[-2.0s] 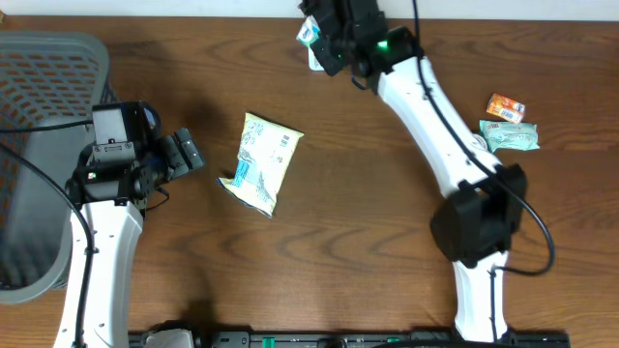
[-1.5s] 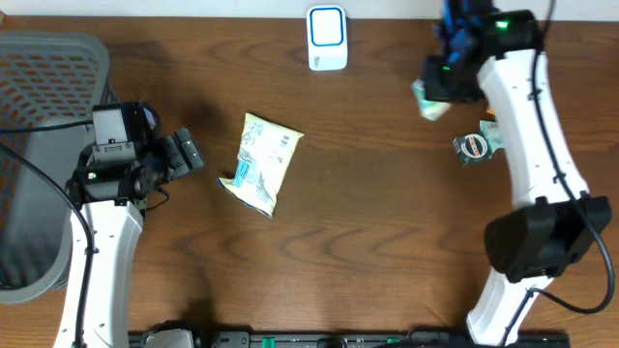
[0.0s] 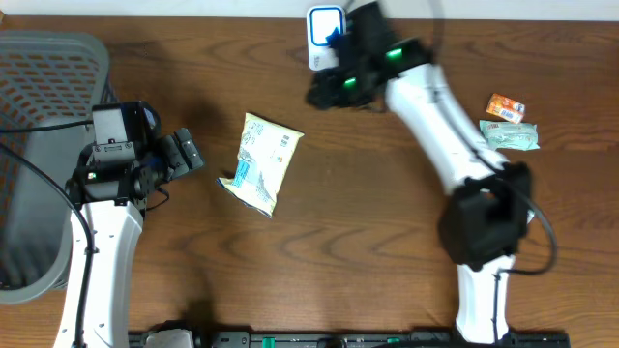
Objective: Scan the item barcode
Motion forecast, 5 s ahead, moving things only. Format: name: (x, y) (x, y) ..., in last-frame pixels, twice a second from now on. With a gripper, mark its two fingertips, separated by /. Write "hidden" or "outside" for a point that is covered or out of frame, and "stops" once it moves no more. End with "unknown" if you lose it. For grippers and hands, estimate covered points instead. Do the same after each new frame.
pale yellow snack bag: (262, 163) (262, 163) (262, 163) (270, 159) (284, 152) (293, 148) (298, 147) (302, 146) (302, 146) (304, 146) (311, 146)
robot's left gripper: (146, 166)/(192, 147) (146, 166)/(192, 147) (145, 180)/(193, 163) (144, 174)/(192, 158) (157, 165)/(203, 150) (178, 166)/(208, 149) (182, 171)/(211, 154) (195, 151)/(224, 137) (210, 139)/(240, 129) (225, 133)/(256, 127) (250, 145)/(280, 142)
robot's right gripper: (307, 99)/(330, 97) (240, 130)/(251, 126) (228, 136)/(243, 127) (232, 193)/(245, 187) (296, 178)/(313, 173) (281, 103)/(298, 92) (288, 135)/(303, 126) (311, 145)/(329, 137) (325, 146)/(325, 146) (328, 153)/(328, 153) (336, 165)/(336, 165)

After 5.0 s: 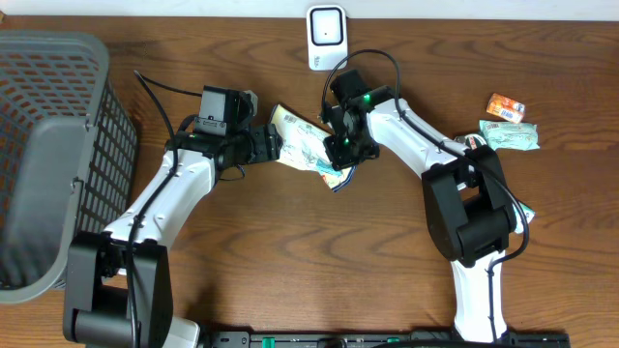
pale yellow snack bag: (311, 146) (310, 146) (316, 150) (320, 153) (320, 155) (319, 156) (318, 158) (316, 159) (317, 159) (323, 152) (346, 128)
robot's left gripper: (250, 145)/(280, 142) (248, 157)/(278, 153) (249, 175)/(279, 172) (262, 180)/(290, 178) (284, 133)/(286, 133) (291, 148)/(293, 148) (293, 166)/(294, 166) (295, 170)/(296, 170) (296, 170)/(297, 170) (261, 149)/(265, 147) (206, 147)/(217, 142)
robot's right gripper: (336, 165)/(336, 165) (340, 167)/(340, 167) (351, 159)/(351, 159) (356, 152)/(358, 151) (350, 151)/(360, 147) (364, 130)/(377, 127) (364, 126)/(384, 125) (341, 149)/(360, 152) (331, 153)/(336, 154) (336, 148)/(336, 148) (361, 129)/(361, 129)

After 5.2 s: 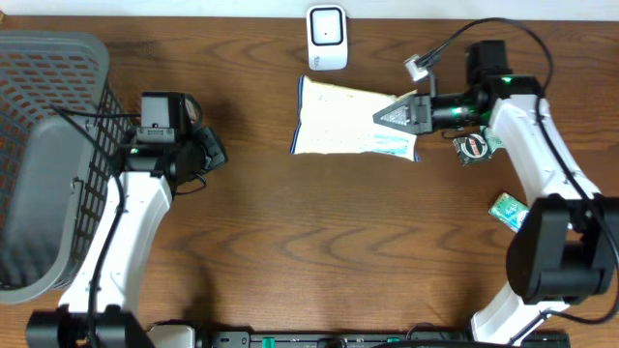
pale yellow snack bag: (355, 119) (344, 79) (340, 42) (360, 23) (353, 24) (358, 24) (390, 41) (433, 87) (476, 132) (502, 159) (502, 159)
robot's left gripper: (207, 156)/(222, 148) (196, 172)/(235, 151) stops
robot's right gripper: (376, 117)/(376, 117) (378, 100)/(378, 100) (354, 31)/(354, 31) (354, 26)/(354, 26) (356, 25)/(356, 25) (351, 29)/(351, 29) (404, 27)/(404, 27) (494, 98)/(494, 98) (508, 136)/(546, 164) (503, 100)/(554, 121) (401, 135)/(449, 122)

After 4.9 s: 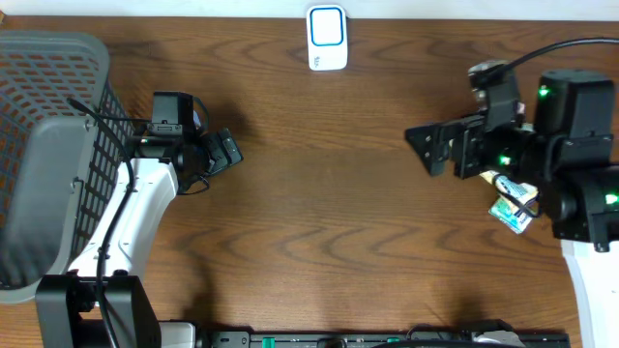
robot's left gripper: (196, 172)/(235, 152) (196, 172)/(235, 152) (196, 172)/(235, 152) (196, 172)/(235, 152) (196, 172)/(235, 152) (196, 172)/(235, 152) (196, 172)/(235, 152) (179, 165)/(222, 149) (165, 178)/(217, 180) (159, 191)/(211, 193) (156, 197)/(209, 199)
robot's right gripper: (407, 131)/(455, 120) (413, 131)/(466, 118) (423, 135)/(480, 110) (433, 192)/(487, 179) (428, 204)/(479, 194) stops

